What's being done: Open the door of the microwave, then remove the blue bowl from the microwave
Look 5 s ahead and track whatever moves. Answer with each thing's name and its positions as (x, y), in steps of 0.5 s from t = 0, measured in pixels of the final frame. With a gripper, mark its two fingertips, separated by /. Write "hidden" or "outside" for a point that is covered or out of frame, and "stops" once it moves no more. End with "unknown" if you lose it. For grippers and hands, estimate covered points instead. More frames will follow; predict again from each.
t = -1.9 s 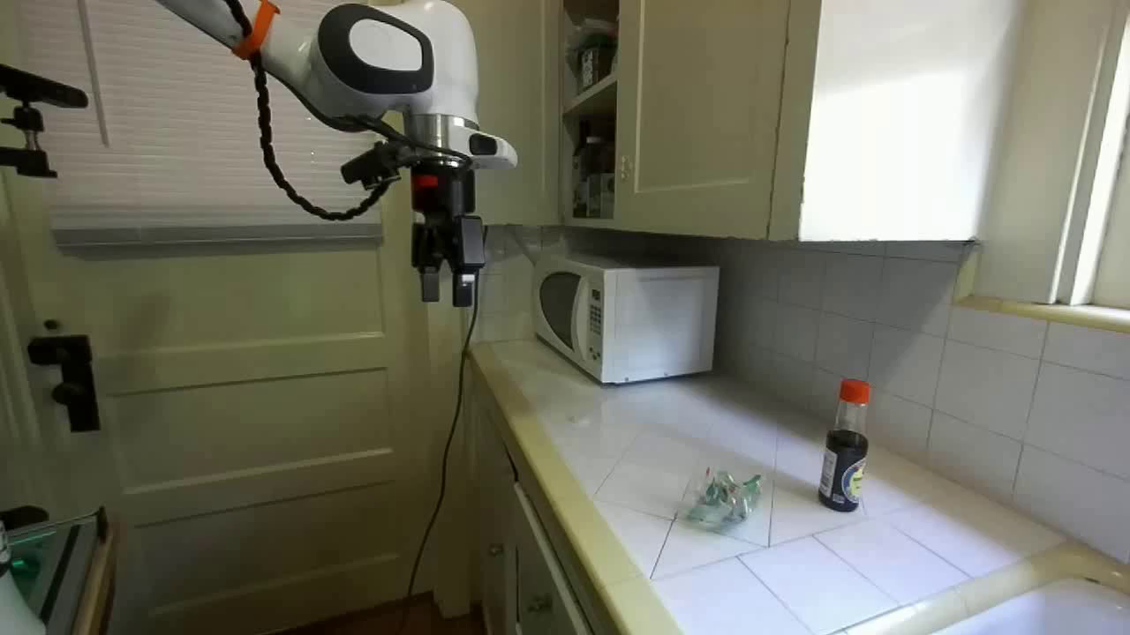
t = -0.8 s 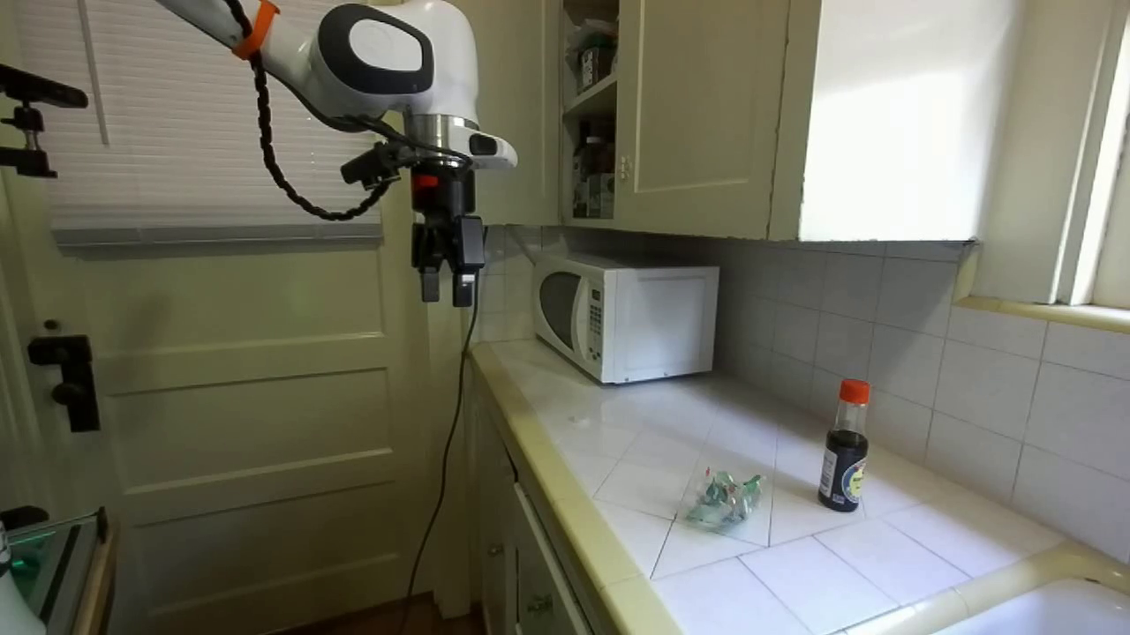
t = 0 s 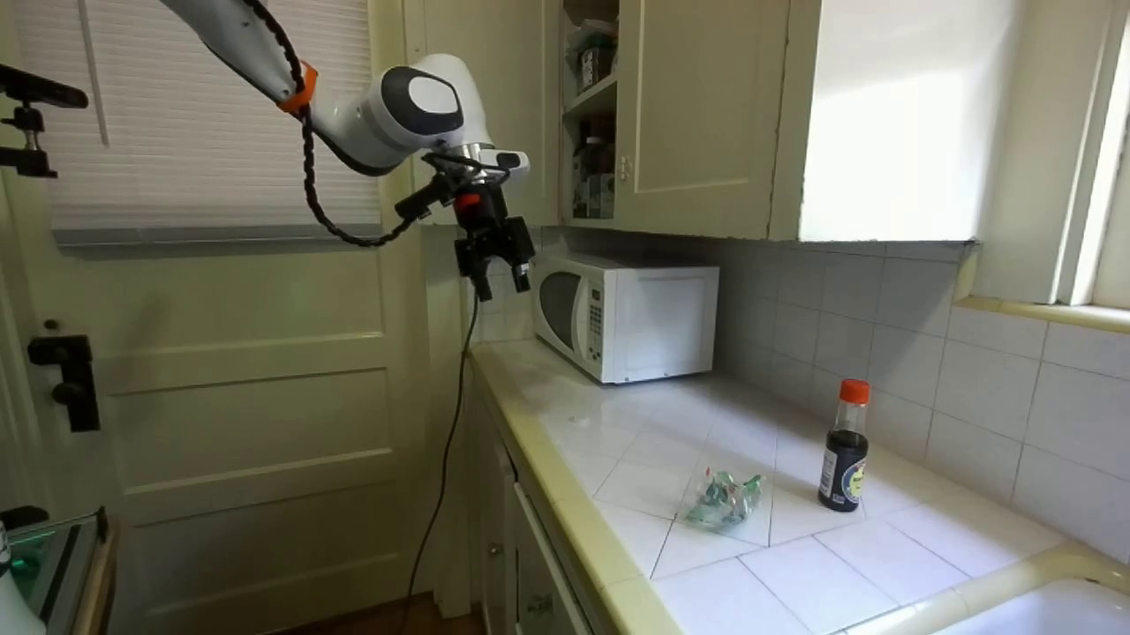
gripper: (524, 292)/(488, 301) (534, 284)/(500, 296) (544, 283)/(512, 292) (547, 268)/(516, 281) (557, 283)/(527, 296) (560, 284)/(533, 295) (566, 289)/(548, 293) (571, 300)/(561, 302) (579, 301)/(576, 302) (577, 302)/(576, 302) (540, 329)/(546, 332)

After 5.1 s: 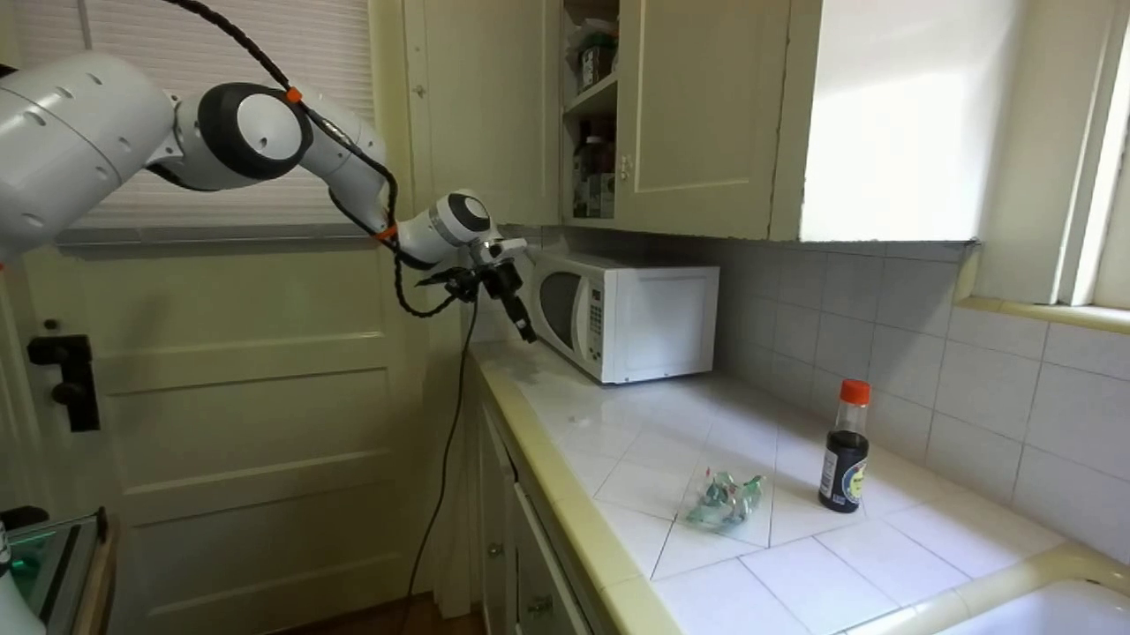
white microwave door: (560, 310) (560, 310) (560, 310) (560, 310) (560, 310) (560, 310) (560, 310) (559, 311) (557, 312) (543, 314) (526, 316)
gripper: (532, 337)/(536, 340) (545, 339)/(540, 345) (552, 338)/(545, 347) (564, 323)/(559, 331) (573, 315)/(569, 321) (577, 310)/(576, 315) (572, 317)/(577, 317) (569, 321)/(576, 318) (568, 322)/(575, 320) (547, 335)/(553, 334) (524, 341)/(528, 340)

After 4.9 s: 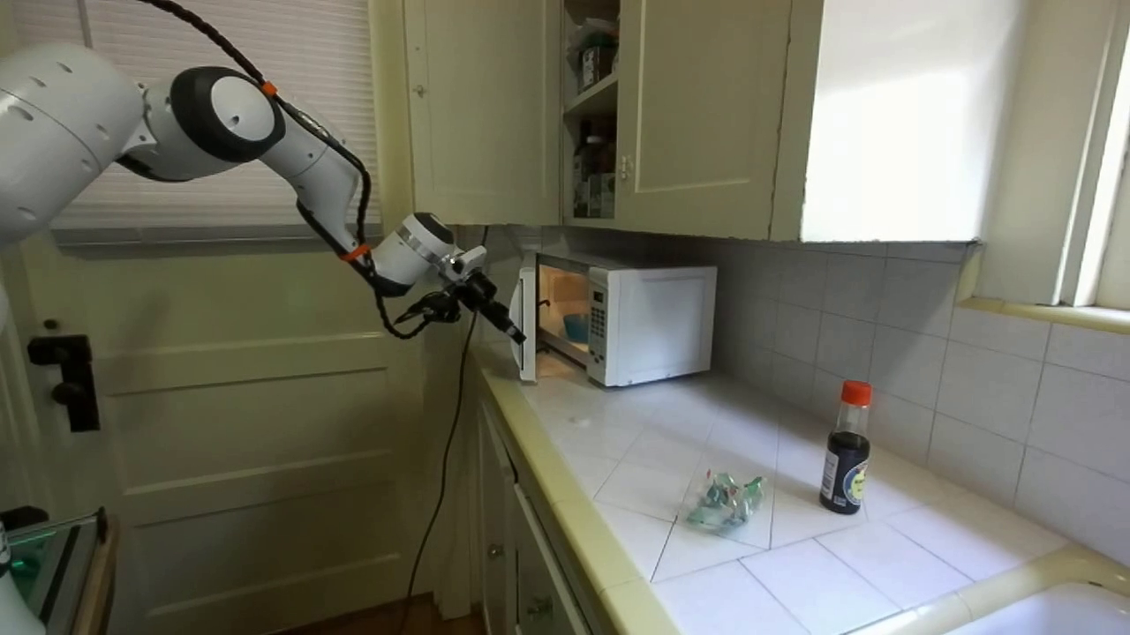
white microwave door: (526, 316) (525, 316) (519, 316) (516, 316) (516, 316) (516, 316) (516, 316) (516, 316) (508, 316) (491, 313) (486, 312)
gripper: (526, 339)/(530, 339) (527, 343)/(528, 338) (514, 344)/(512, 334) (458, 383)/(447, 376) (457, 416)/(435, 413) (485, 390)/(466, 383) (508, 361)/(497, 349) (537, 334)/(528, 320) (542, 333)/(531, 315) (511, 344)/(498, 324) (540, 326)/(525, 307)

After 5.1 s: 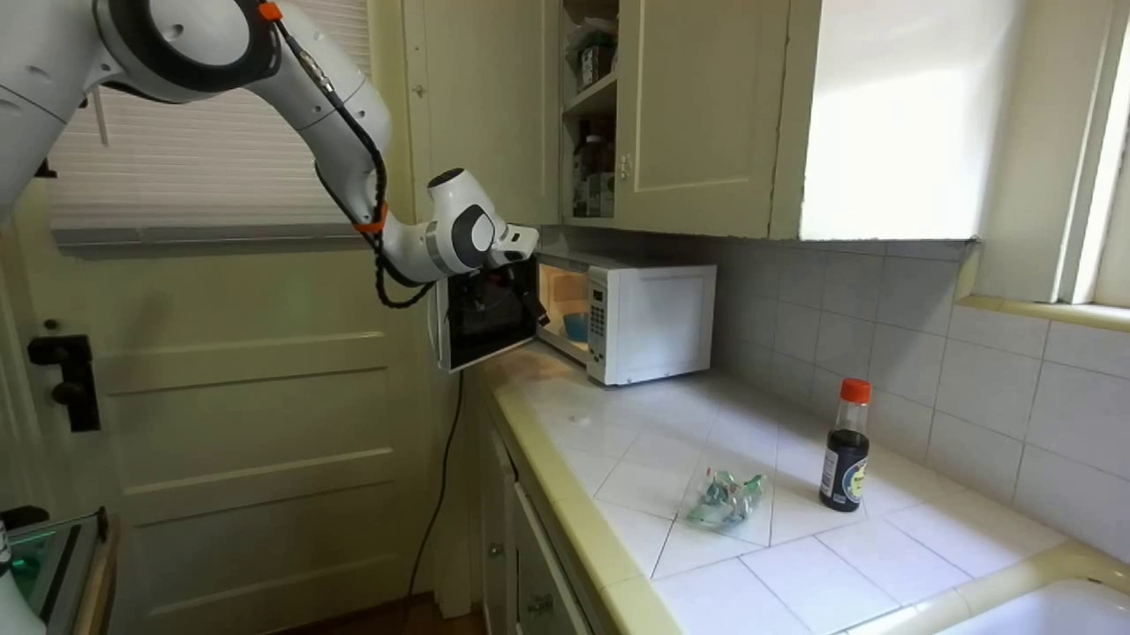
gripper: (546, 323)/(530, 305) (552, 318)/(537, 299) (564, 317)/(552, 295) (567, 322)/(558, 298) (567, 325)/(566, 298) (571, 328)/(575, 300) (577, 335)/(581, 315) (578, 333)/(579, 329) (573, 324)/(573, 322) (566, 326)/(567, 325) (562, 334)/(563, 333)

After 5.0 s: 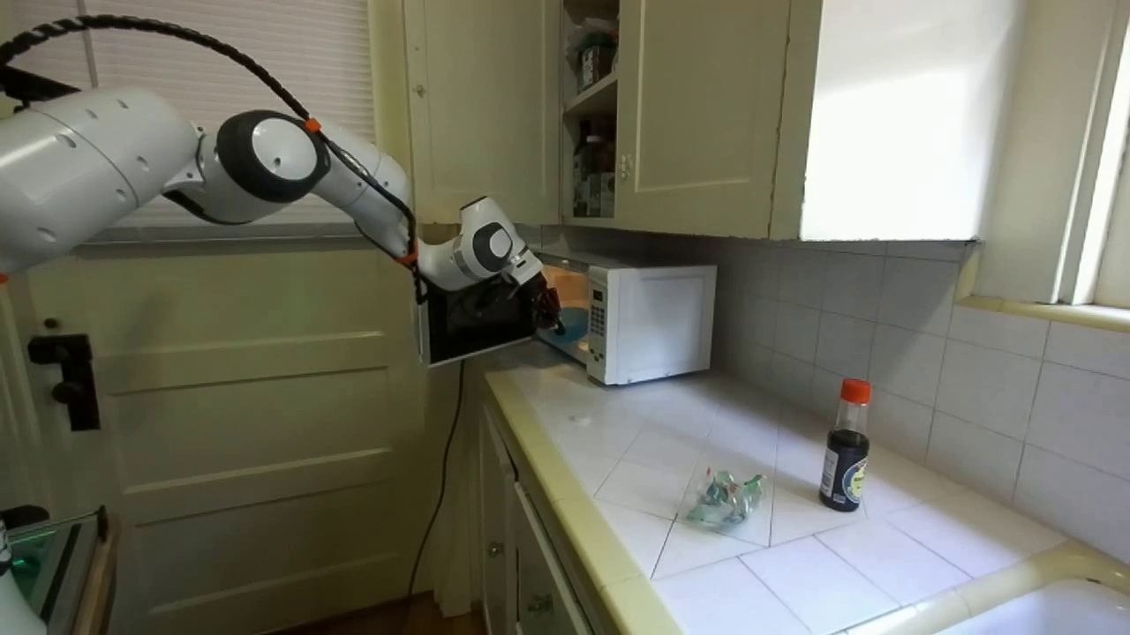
blue bowl: (570, 325) (553, 328) (544, 337) (538, 358) (535, 384) (534, 388) (572, 375) (606, 384) (630, 411) (637, 446) (641, 451)
gripper: (562, 334)/(563, 333) (541, 340)/(542, 339) (532, 338)/(532, 337) (524, 369)/(525, 368) (509, 401)/(511, 400) (506, 400)/(508, 399) (552, 379)/(554, 378) (573, 390)/(574, 389) (596, 411)/(598, 410) (608, 456)/(610, 455) (594, 454)/(627, 444)

